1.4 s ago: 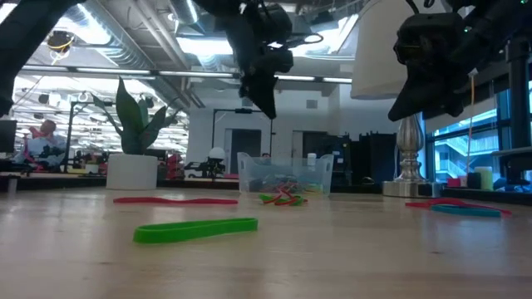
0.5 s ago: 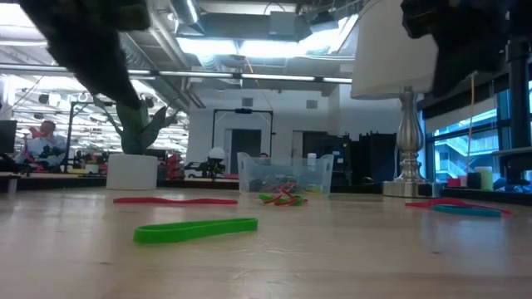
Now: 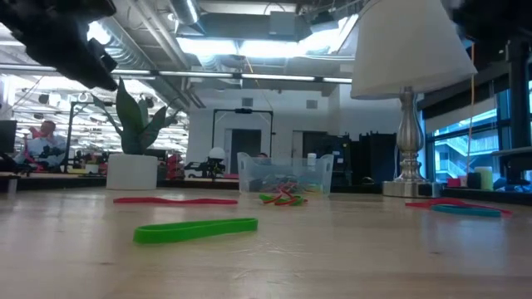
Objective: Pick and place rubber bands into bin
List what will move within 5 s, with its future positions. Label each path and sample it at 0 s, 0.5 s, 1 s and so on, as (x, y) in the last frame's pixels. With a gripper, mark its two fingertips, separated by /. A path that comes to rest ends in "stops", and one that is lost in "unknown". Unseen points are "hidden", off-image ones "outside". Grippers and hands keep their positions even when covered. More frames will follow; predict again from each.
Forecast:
yellow rubber band: hidden hidden hidden hidden hidden (494, 51) (357, 62) (290, 85) (280, 131) (278, 174) (276, 178)
robot's left gripper: (114, 89)/(114, 89) (152, 86)/(152, 86) (136, 99)/(136, 99) (115, 88)/(115, 88) (109, 88)/(109, 88) (108, 89)/(108, 89) (115, 89)/(115, 89) (145, 69)/(145, 69) (150, 74)/(150, 74) (151, 76)/(151, 76) (149, 79)/(149, 79)
robot's right gripper: outside outside outside outside outside outside (342, 44)/(342, 44) (271, 69)/(271, 69) (276, 132)/(276, 132) (276, 166)/(279, 167) (275, 156)/(282, 157)

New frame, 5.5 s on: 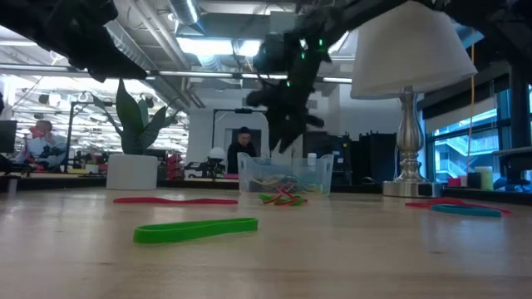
wide green rubber band: (195, 230) (195, 230) (195, 230) (195, 230) (195, 230) (195, 229) (195, 228) (199, 205) (244, 129) (267, 109) (269, 133)
robot's left gripper: (146, 77)/(146, 77) (138, 84)/(138, 84) (163, 75)/(163, 75) (215, 59)/(215, 58) (206, 98)/(207, 95) (224, 188)/(236, 189) (219, 226)/(225, 230) (221, 187)/(221, 187) (256, 116)/(257, 116) (274, 102)/(274, 102) (282, 142)/(282, 142)
robot's right gripper: (269, 149)/(278, 152) (289, 110)/(289, 110) (369, 96)/(369, 96) (470, 103)/(469, 103) (489, 116)/(488, 117) (489, 116)/(488, 117) (489, 116)/(488, 117) (490, 117)/(488, 118) (489, 117)/(488, 118) (481, 115)/(480, 116) (432, 119)/(432, 119)

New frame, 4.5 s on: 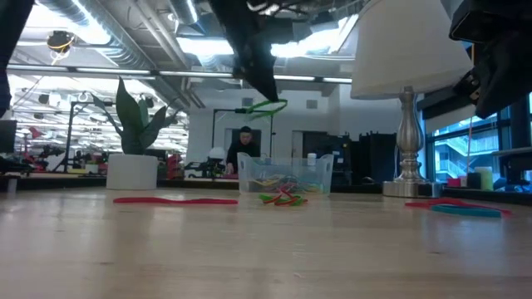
wide green rubber band: (267, 109) (269, 133) (271, 157) (274, 181) stops
thin red rubber band: (285, 197) (285, 197) (285, 197) (285, 197) (285, 197) (285, 197) (285, 197) (285, 197) (285, 197) (285, 192) (287, 158)
green rubber band: (281, 200) (281, 200) (281, 200) (281, 200) (281, 200) (281, 200) (281, 200) (281, 200) (281, 200) (280, 198) (278, 185)
robot's left gripper: (274, 102)/(274, 102) (282, 142)/(282, 142) (283, 171)/(282, 172) (282, 150)/(282, 152) (262, 110)/(263, 110) (201, 133)/(201, 133) (161, 122)/(161, 122) (152, 106)/(152, 106) (139, 115)/(139, 115) (138, 116)/(138, 116) (134, 117)/(134, 117)
robot's right gripper: (481, 115)/(480, 116) (432, 119)/(432, 119) (416, 123)/(416, 124) (415, 125)/(415, 125) (414, 124)/(414, 124) (374, 75)/(374, 75) (287, 91)/(290, 92) (259, 154)/(272, 158) (269, 186)/(285, 189) (279, 193)/(280, 193) (272, 145)/(273, 145)

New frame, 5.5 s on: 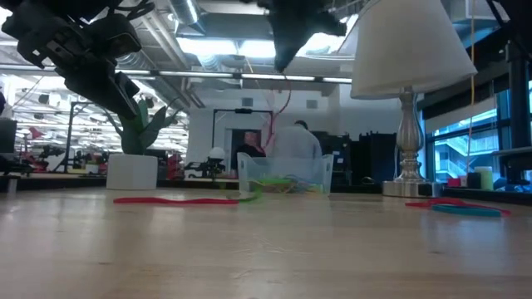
thin red rubber band: (275, 110) (285, 110) (293, 154) (299, 176) (298, 180) stops
green rubber band: (244, 194) (223, 197) stops
robot's left gripper: (133, 118)/(133, 118) (133, 118)/(133, 118) (133, 118)/(133, 118) (137, 119)/(137, 119) (139, 120)/(139, 120) (148, 107)/(148, 107) (128, 95)/(128, 95) outside outside outside outside
robot's right gripper: (279, 72)/(279, 72) (281, 81)/(281, 81) (288, 124)/(288, 124) (292, 167)/(296, 167) (281, 142)/(291, 143) (314, 111)/(319, 114) (402, 117)/(402, 120) stops

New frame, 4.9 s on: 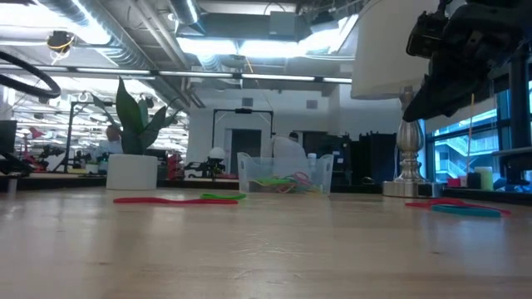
tan rubber band: hidden hidden hidden hidden hidden (48, 158) (155, 145) (247, 118) (278, 159) (277, 171) (278, 177)
robot's left gripper: outside outside outside outside outside outside (146, 120)/(146, 120) (242, 96)/(242, 96) (280, 137)/(280, 137) (271, 171)/(272, 172) (272, 128)/(275, 128)
robot's right gripper: (405, 115)/(404, 119) (405, 115)/(403, 118) (404, 115)/(403, 118) (404, 115)/(403, 118) (401, 110)/(400, 114) (398, 106)/(397, 111) (396, 106)/(395, 110) (392, 106)/(392, 111) (386, 106)/(387, 111) stops

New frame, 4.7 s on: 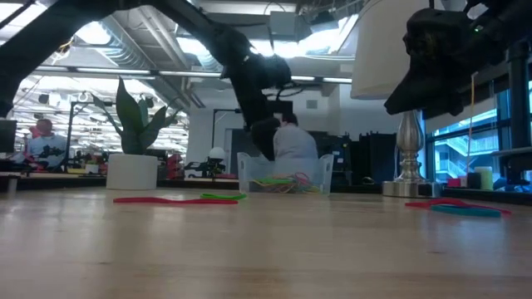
robot's left gripper: (271, 160)/(273, 161) (258, 110)/(262, 109) (235, 105)/(235, 105) (186, 98)/(186, 98) (149, 81)/(149, 81) (146, 79)/(146, 79) (142, 78)/(142, 78) stops
robot's right gripper: (385, 108)/(387, 112) (385, 108)/(387, 112) (385, 107)/(387, 112) (416, 90)/(416, 91) outside outside outside outside outside outside outside

